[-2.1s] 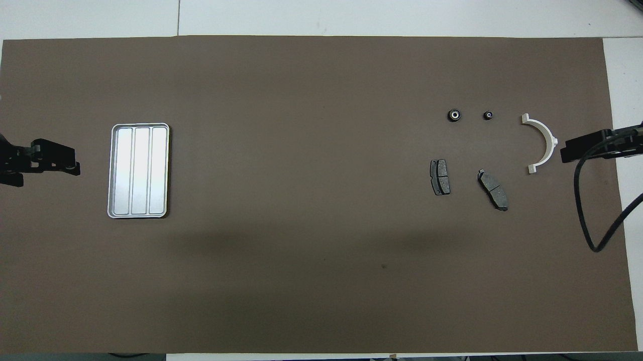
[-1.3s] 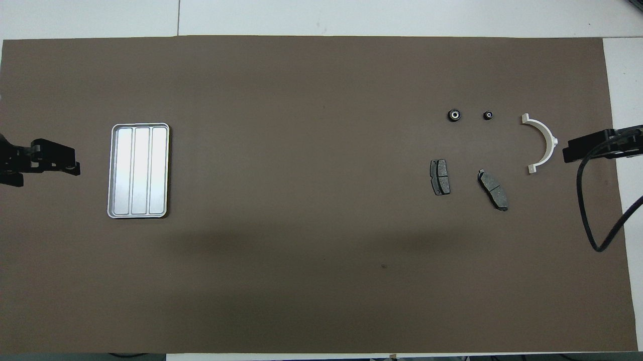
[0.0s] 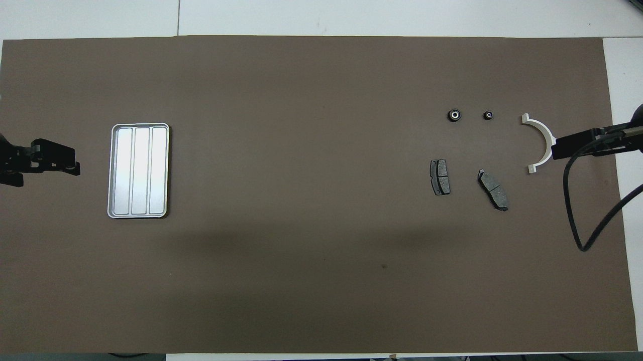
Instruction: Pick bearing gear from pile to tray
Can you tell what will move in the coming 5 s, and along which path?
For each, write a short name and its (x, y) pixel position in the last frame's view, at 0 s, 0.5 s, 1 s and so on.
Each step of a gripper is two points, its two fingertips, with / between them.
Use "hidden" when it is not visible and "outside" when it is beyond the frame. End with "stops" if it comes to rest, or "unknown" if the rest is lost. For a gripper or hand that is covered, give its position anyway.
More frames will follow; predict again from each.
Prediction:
robot's right gripper: (614, 145)/(557, 152) (570, 132)/(521, 137) (517, 125)/(476, 129) (488, 119)/(453, 121) (474, 119)/(440, 119) (474, 116)/(443, 115) (475, 115)/(444, 113) (472, 116)/(444, 114) (470, 117)/(446, 115) (469, 118)/(448, 115) (463, 117)/(451, 116)

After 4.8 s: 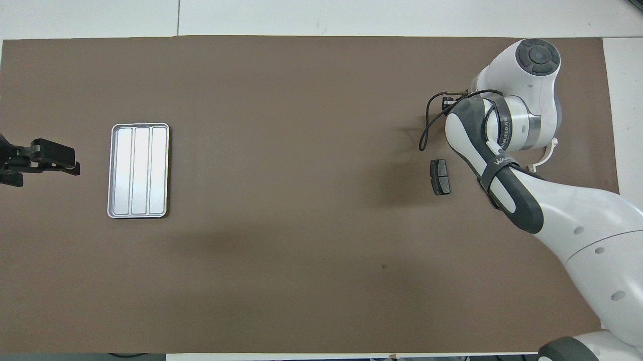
robot's left gripper: (73, 168)/(19, 179) (73, 168)/(19, 179) (73, 168)/(19, 179) (73, 168)/(19, 179) (73, 168)/(19, 179) (73, 168)/(19, 179) (73, 168)/(19, 179) (73, 168)/(19, 179) (73, 168)/(19, 179) (82, 163)/(29, 174) (200, 150)/(155, 167)
robot's right gripper: (463, 117)/(451, 116) (463, 117)/(451, 116) (473, 119)/(458, 118) (440, 139)/(423, 135) (334, 183)/(319, 174) (296, 200)/(285, 192) (291, 193)/(280, 185) (291, 193)/(281, 185) (309, 198)/(283, 180) (355, 155)/(318, 140) (459, 111)/(414, 110)

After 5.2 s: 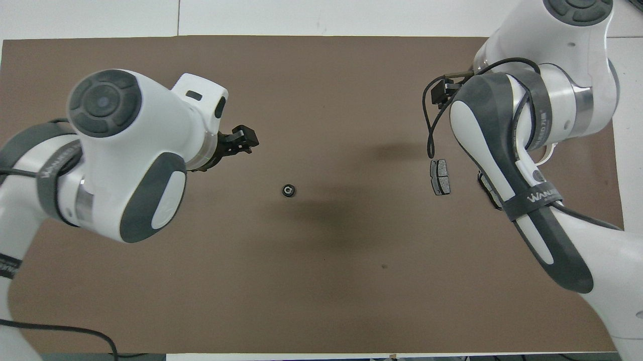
larger black bearing gear: (288, 191) hidden hidden hidden hidden hidden hidden (195, 183) (132, 183) (132, 195) (137, 200)
robot's left gripper: (244, 147)/(204, 164) (300, 163)/(267, 178) (303, 171)/(271, 185) (300, 176)/(273, 187) (298, 178)/(272, 190) (294, 181)/(277, 189) (289, 181)/(278, 186) (208, 175)/(194, 179) (136, 176)/(122, 178) (138, 191)/(125, 193) (141, 195)/(128, 196)
robot's right gripper: (486, 101)/(443, 104) (514, 106)/(475, 110) (514, 110)/(479, 113) (504, 112)/(469, 112) (503, 113)/(471, 113) (506, 113)/(475, 112) (506, 113)/(476, 113) (501, 114)/(479, 112) (496, 113)/(488, 112) stops

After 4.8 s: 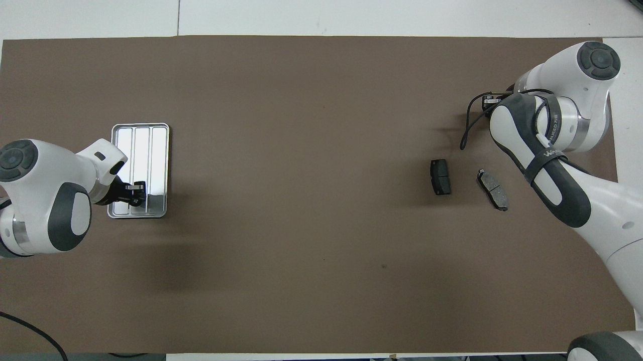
robot's left gripper: (140, 194)/(127, 196) (142, 194)/(129, 196) (148, 192)/(122, 196) (140, 166)/(102, 172) (148, 165)/(110, 171) (155, 157)/(117, 164) (159, 156)/(121, 163) (188, 155)/(151, 166) (272, 151)/(239, 163) (290, 167)/(268, 174) (293, 172)/(273, 179)
robot's right gripper: (496, 113)/(488, 112) (489, 117)/(479, 116) (411, 153)/(400, 148) (314, 180)/(305, 173) (287, 187)/(280, 181) (291, 177)/(284, 171) (296, 180)/(284, 169) (317, 173)/(290, 148) (376, 142)/(339, 122) (494, 110)/(446, 106) (543, 101)/(494, 102)

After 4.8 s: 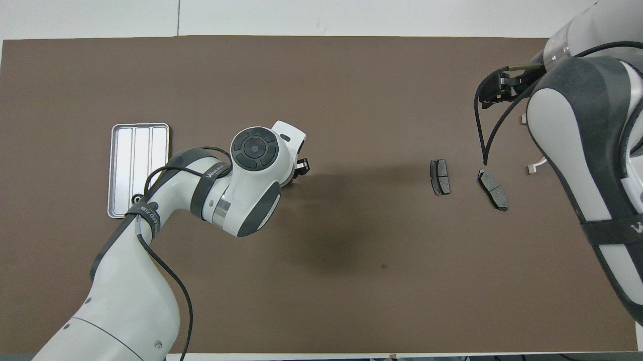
smaller black bearing gear: hidden hidden hidden hidden hidden (150, 150) (128, 152) (137, 152) stops
robot's left gripper: (291, 172)/(271, 179) (293, 172)/(275, 178) (292, 173)/(275, 179) (288, 174)/(280, 177) (258, 158)/(249, 162) (158, 149)/(149, 150) (131, 150)/(122, 151) (139, 149)/(130, 149) (142, 151)/(132, 152) (128, 139)/(90, 144) (79, 157)/(30, 162)
robot's right gripper: (534, 102)/(485, 103) (558, 100)/(508, 101) (589, 100)/(535, 103) (630, 143)/(568, 145) (628, 151)/(566, 153) (625, 161)/(564, 163) stops

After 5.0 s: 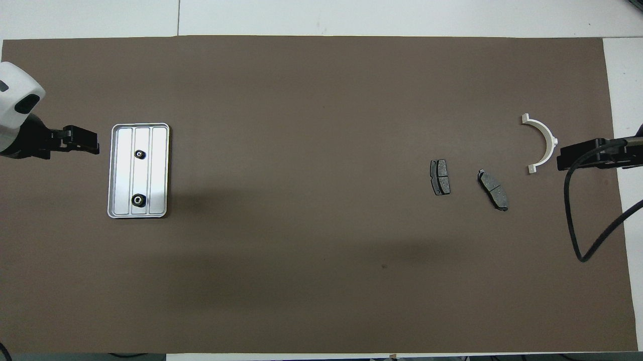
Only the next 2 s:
robot's left gripper: (81, 155)/(32, 161) (64, 177)/(11, 183) (79, 158)/(27, 163) (79, 156)/(28, 161) (75, 152)/(23, 157)

